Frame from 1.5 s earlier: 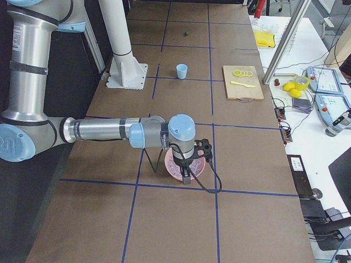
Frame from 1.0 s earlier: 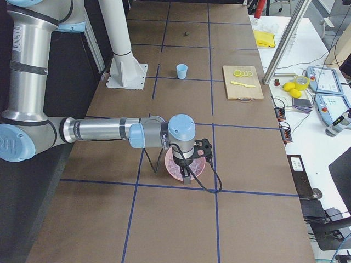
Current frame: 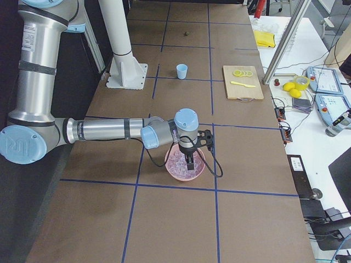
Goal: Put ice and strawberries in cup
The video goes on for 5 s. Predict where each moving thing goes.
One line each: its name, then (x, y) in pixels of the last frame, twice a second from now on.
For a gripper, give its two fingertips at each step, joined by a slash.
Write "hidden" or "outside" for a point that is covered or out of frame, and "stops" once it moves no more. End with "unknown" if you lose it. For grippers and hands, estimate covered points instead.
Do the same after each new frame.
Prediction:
clear ice cube: (184, 171) (184, 171) (184, 171) (184, 171) (184, 171) (184, 171) (184, 171) (184, 169) (186, 162) (189, 146) (191, 124)
left gripper: (190, 170)/(191, 167) (191, 171)/(192, 168) (192, 172)/(194, 169) (189, 173)/(191, 171) (186, 174)/(189, 172) (184, 174)/(187, 172) (183, 173)/(186, 171) (183, 171)/(186, 169) (185, 164)/(188, 162) (187, 147)/(190, 146) (190, 125)/(193, 123)

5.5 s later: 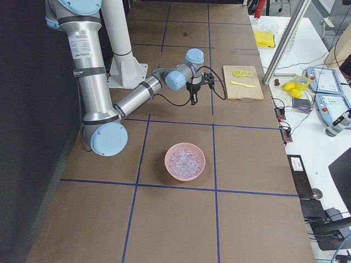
clear ice cube: (194, 104) (188, 80) (185, 65) hidden hidden hidden hidden hidden hidden hidden hidden
left gripper: (192, 105)/(195, 103) (187, 81)/(190, 80) (184, 66)/(186, 65) (185, 67)/(187, 66) (187, 68)/(188, 67) (191, 73)/(192, 72) (199, 95)/(202, 93) (202, 124)/(207, 121) (202, 144)/(208, 141) (196, 152)/(202, 149) (191, 160)/(197, 157)

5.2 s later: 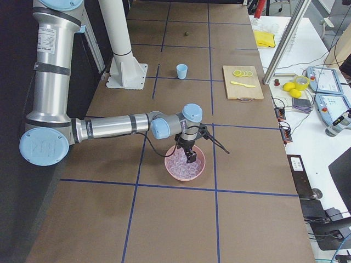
clear ice cube: (189, 158) (189, 158) (189, 158) (191, 152) (195, 139) (199, 126) (199, 107) (193, 84) (187, 76) (180, 68) hidden
left gripper: (189, 163)/(195, 159) (188, 161)/(193, 159) (186, 160)/(192, 158) (188, 153)/(193, 151) (192, 140)/(197, 139) (197, 128)/(201, 126) (197, 108)/(200, 107) (191, 86)/(194, 85) (185, 77)/(187, 76) (179, 69)/(181, 68) (182, 72)/(185, 71)

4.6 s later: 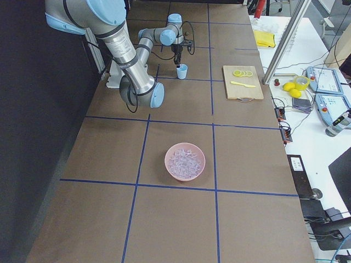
left gripper: (177, 67)/(180, 66) (184, 74)/(186, 73) (190, 81)/(193, 80) (197, 103)/(200, 101) (199, 134)/(203, 131) (191, 154)/(196, 151) (188, 163)/(192, 160) (186, 167)/(190, 164) (184, 171)/(188, 168) (181, 172)/(185, 169) (179, 170)/(184, 168)

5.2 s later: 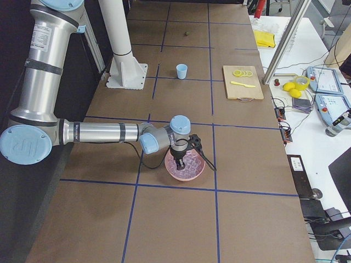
clear ice cube: (181, 168) (185, 158) (189, 148) (198, 121) (201, 98) (193, 85) (184, 72) hidden hidden hidden hidden
left gripper: (179, 169)/(183, 167) (183, 160)/(187, 158) (187, 151)/(192, 148) (196, 123)/(201, 120) (199, 100)/(203, 98) (191, 86)/(194, 85) (182, 72)/(185, 71) (179, 66)/(182, 66) (179, 66)/(182, 65) (187, 74)/(190, 72) (200, 86)/(203, 83)

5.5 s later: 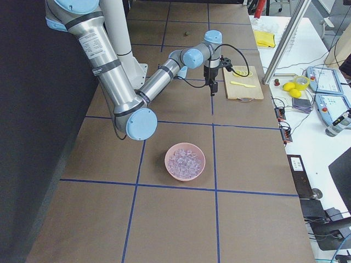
left gripper: (212, 96)/(216, 93) (205, 134)/(209, 131) (197, 171)/(202, 167) (191, 176)/(195, 173) (185, 182)/(187, 179) (182, 185)/(184, 181) stops
right gripper: outside outside outside outside (192, 18)/(192, 15) (190, 23)/(190, 21) (188, 32)/(188, 30) stops

